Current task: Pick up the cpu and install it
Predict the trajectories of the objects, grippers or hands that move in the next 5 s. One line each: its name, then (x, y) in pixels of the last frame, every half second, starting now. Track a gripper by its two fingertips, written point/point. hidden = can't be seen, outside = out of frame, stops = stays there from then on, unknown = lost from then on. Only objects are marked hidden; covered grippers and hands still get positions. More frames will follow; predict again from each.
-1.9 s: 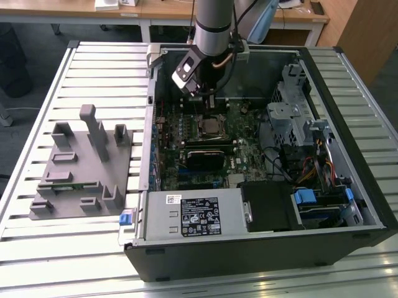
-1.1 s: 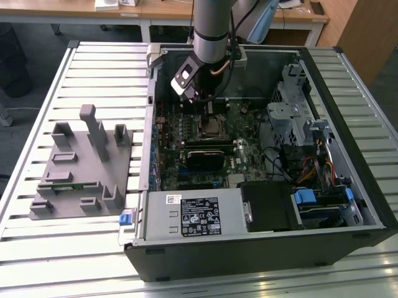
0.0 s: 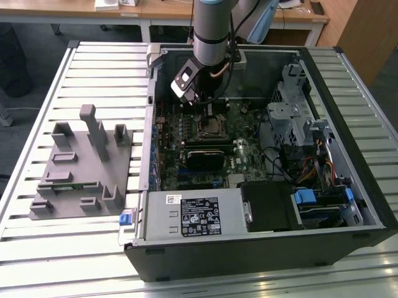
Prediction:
black robot gripper: (204, 126)/(204, 124) (204, 126)/(204, 124) (204, 126)/(204, 124) (205, 126)/(205, 124) (205, 125)/(205, 123) (206, 125)/(206, 123) (207, 125)/(207, 123) (209, 124)/(209, 122) (212, 124)/(212, 122) (214, 124)/(214, 122) (215, 121)/(215, 119)

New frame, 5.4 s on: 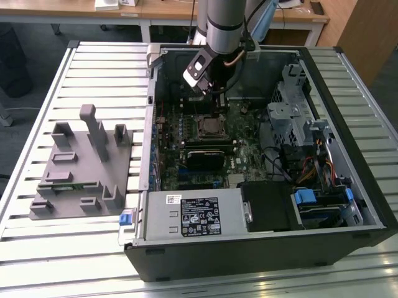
black robot gripper: (215, 118)/(215, 116) (215, 112)/(215, 110) (216, 107)/(216, 105) (216, 103)/(216, 101) stops

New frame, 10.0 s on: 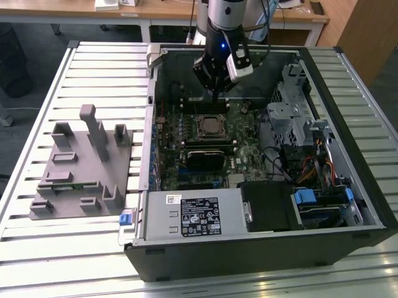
black robot gripper: (216, 103)/(213, 103) (213, 103)/(211, 103) (211, 104)/(209, 104) (209, 104)/(206, 104) (206, 104)/(203, 104) (203, 104)/(201, 104) (199, 105)/(197, 105) (195, 105)/(192, 105) (192, 105)/(190, 105) stops

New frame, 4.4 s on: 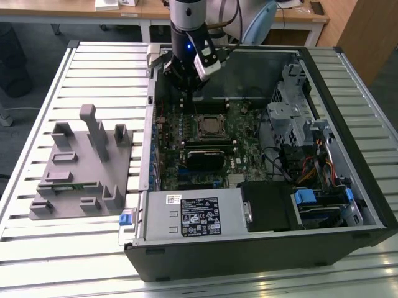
thin metal CPU socket lever: (195, 109) (195, 109) (195, 109) (195, 109) (196, 108) (197, 108) (200, 108) (208, 110) stops
black robot gripper: (190, 104)/(188, 104) (190, 104)/(187, 104) (189, 103)/(187, 103) (190, 103)/(188, 103) (192, 103)/(189, 103) (195, 102)/(192, 102) (198, 102)/(196, 102) (201, 102)/(199, 102) (202, 102)/(200, 102) (203, 102)/(201, 102) (205, 103)/(203, 103)

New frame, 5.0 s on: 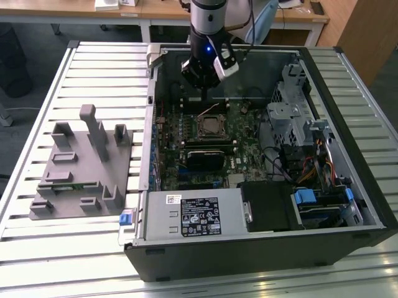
black robot gripper: (205, 103)/(203, 103) (207, 104)/(204, 104) (208, 105)/(205, 105) (209, 105)/(207, 105) (211, 106)/(208, 106) (211, 107)/(209, 107) (212, 107)/(209, 107) (213, 107)/(210, 107) stops

